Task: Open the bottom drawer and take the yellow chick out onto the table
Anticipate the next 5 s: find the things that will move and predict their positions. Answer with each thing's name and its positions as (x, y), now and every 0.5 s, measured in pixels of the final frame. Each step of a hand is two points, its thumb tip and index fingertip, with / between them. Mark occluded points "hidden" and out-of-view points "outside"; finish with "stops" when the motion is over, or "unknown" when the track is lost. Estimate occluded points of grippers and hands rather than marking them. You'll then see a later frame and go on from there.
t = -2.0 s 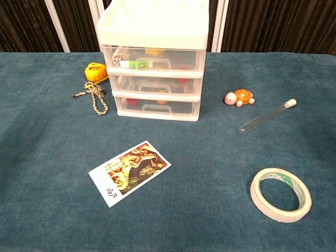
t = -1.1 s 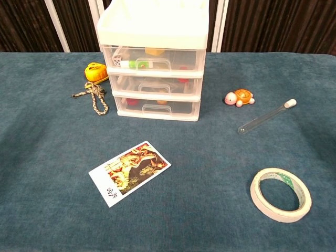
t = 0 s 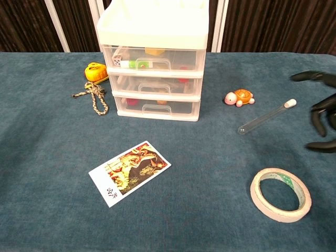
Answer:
yellow toy chick: (162, 100) (162, 100) (162, 100) (162, 100) (162, 100) (162, 100) (162, 100) (162, 100) (161, 100) (158, 100) (153, 104)
clear plastic drawer: (159, 99) (159, 99) (159, 99) (159, 99) (159, 99) (159, 99) (159, 99) (159, 99) (158, 99) (156, 100) (151, 103)
white drawer cabinet: (155, 57) (155, 57) (155, 57) (155, 57) (155, 57) (155, 57) (155, 57) (155, 57) (155, 57) (153, 57) (149, 58)
picture postcard: (129, 172) (129, 172) (129, 172) (129, 172) (129, 172) (129, 172) (129, 172) (129, 172) (124, 174) (123, 175) (118, 179)
five-fingered robot hand: (307, 146)/(292, 78) (212, 155)/(205, 112) (181, 134)/(178, 106) (171, 135)/(175, 111) (162, 133)/(168, 114) (156, 130)/(161, 114) (147, 129)/(156, 112) (141, 129)/(153, 112) (133, 130)/(147, 112) (129, 130)/(142, 111) (126, 134)/(135, 116)

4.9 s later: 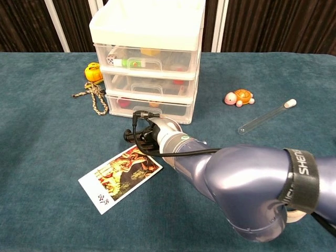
yellow toy chick: (154, 102) (149, 109) (147, 111) (147, 111) (147, 111) (147, 111) (147, 111) (144, 115) (140, 122) (135, 129) (135, 133)
clear plastic drawer: (152, 101) (146, 108) (144, 112) (144, 112) (144, 112) (144, 112) (143, 113) (141, 116) (138, 123) (133, 129) (132, 132)
white drawer cabinet: (150, 58) (145, 59) (145, 60) (145, 60) (145, 60) (145, 60) (145, 60) (145, 60) (144, 60) (142, 60) (141, 60)
picture postcard: (120, 177) (109, 185) (103, 190) stops
five-fingered robot hand: (128, 132)/(136, 114) (121, 143)/(129, 122) (118, 153)/(119, 134) (113, 148)/(112, 127) (122, 126)/(120, 100) (140, 129)/(136, 100) (144, 141)/(138, 113) (140, 145)/(134, 121) (138, 155)/(129, 132) (132, 163)/(123, 137) (136, 165)/(124, 133)

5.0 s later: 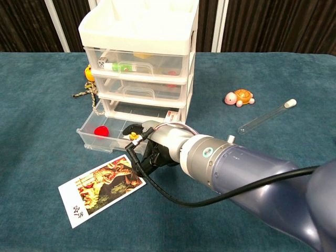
yellow toy chick: (135, 133) (136, 132) (136, 132) (135, 132) (135, 132) (135, 132) (135, 132) (135, 132) (136, 133) (135, 132) (133, 125)
five-fingered robot hand: (136, 165)/(124, 133) (136, 126)/(129, 90) (137, 129)/(124, 95) (137, 131)/(117, 100) (142, 136)/(116, 110) (144, 140)/(118, 117) (147, 141)/(122, 122) (147, 141)/(126, 125) (147, 141)/(129, 128) (144, 139)/(128, 127) (141, 132)/(127, 119)

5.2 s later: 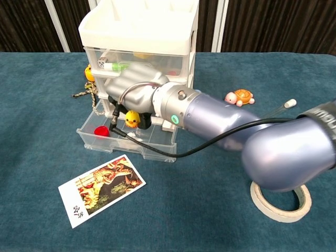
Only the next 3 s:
yellow toy chick: (132, 119) (174, 99) (201, 126) (203, 141) (203, 145) stops
five-fingered robot hand: (140, 125)/(126, 113) (182, 106)/(166, 91) (209, 132)/(193, 120) (214, 148)/(188, 130) (227, 141)/(195, 119) (295, 102)/(276, 78) outside

